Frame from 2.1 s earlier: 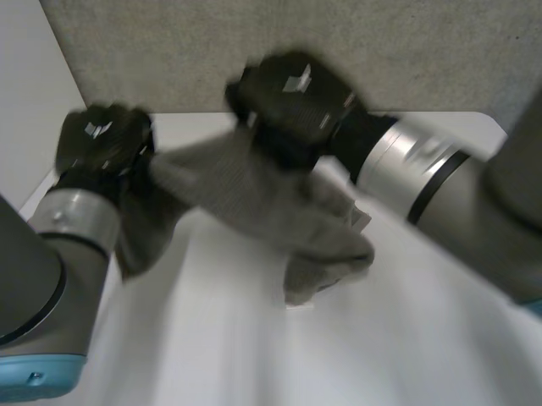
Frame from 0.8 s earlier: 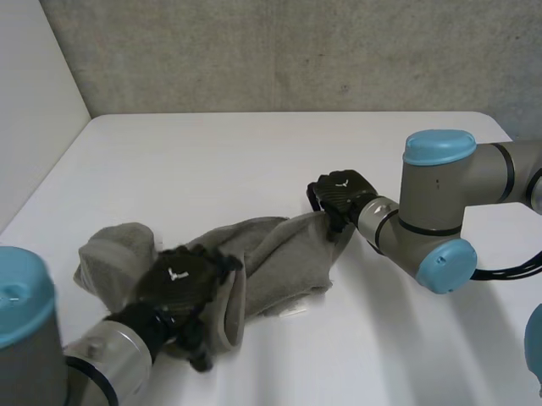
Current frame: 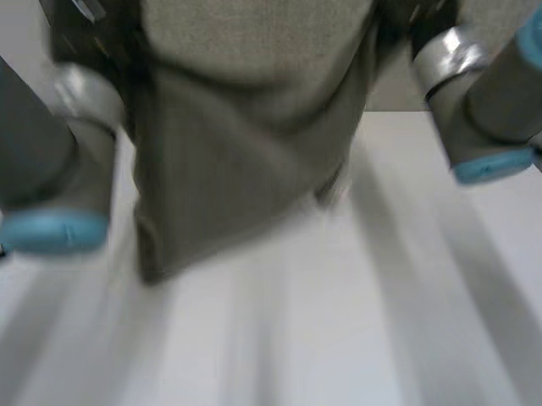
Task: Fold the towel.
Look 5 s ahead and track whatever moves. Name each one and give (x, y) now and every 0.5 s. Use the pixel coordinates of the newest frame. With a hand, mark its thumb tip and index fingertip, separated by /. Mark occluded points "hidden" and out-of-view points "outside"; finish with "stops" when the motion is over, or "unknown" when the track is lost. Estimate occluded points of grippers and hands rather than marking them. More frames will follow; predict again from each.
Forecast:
gray towel: (241, 156) (241, 156) (265, 216) (257, 227) (257, 227) (259, 225) (268, 211) (281, 181) (292, 195) (272, 89) (273, 149)
left robot hand: (144, 80)/(141, 52) (151, 198)/(158, 169) (152, 264)/(169, 189) (156, 293)/(188, 207) (155, 339)/(184, 261) (160, 312)/(171, 249) (138, 245)/(145, 194) (90, 147)/(99, 111) (128, 157)/(136, 133) (117, 93)/(120, 69) (138, 157)/(145, 129)
right robot hand: (385, 41)/(377, 17) (366, 156)/(351, 135) (392, 241)/(378, 224) (394, 248)/(380, 234) (392, 253)/(379, 240) (391, 255)/(378, 243) (421, 213)/(407, 201) (492, 108)/(476, 95) (456, 118)/(438, 101) (441, 76)/(422, 46) (418, 140)/(400, 114)

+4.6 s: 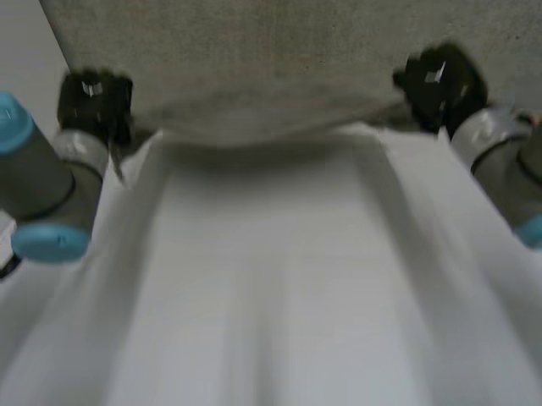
gray towel: (267, 114) (274, 158) (282, 202) (279, 221) (279, 221) (305, 225) (335, 229) (311, 233) (269, 237) stops
left robot hand: (124, 144)/(130, 118) (141, 160)/(149, 132) (158, 177)/(168, 145) (160, 191)/(168, 119) (158, 218)/(159, 142) (155, 213)/(155, 142) (154, 200)/(152, 133) (159, 204)/(158, 130) (167, 213)/(168, 134) (182, 224)/(187, 144) (191, 224)/(196, 142)
right robot hand: (420, 117)/(401, 89) (418, 146)/(399, 120) (415, 176)/(397, 152) (422, 211)/(398, 151) (429, 251)/(411, 214) (475, 256)/(455, 224) (524, 250)/(502, 218) (416, 239)/(381, 198) (295, 231)/(254, 177) (373, 258)/(349, 216) (374, 270)/(356, 227)

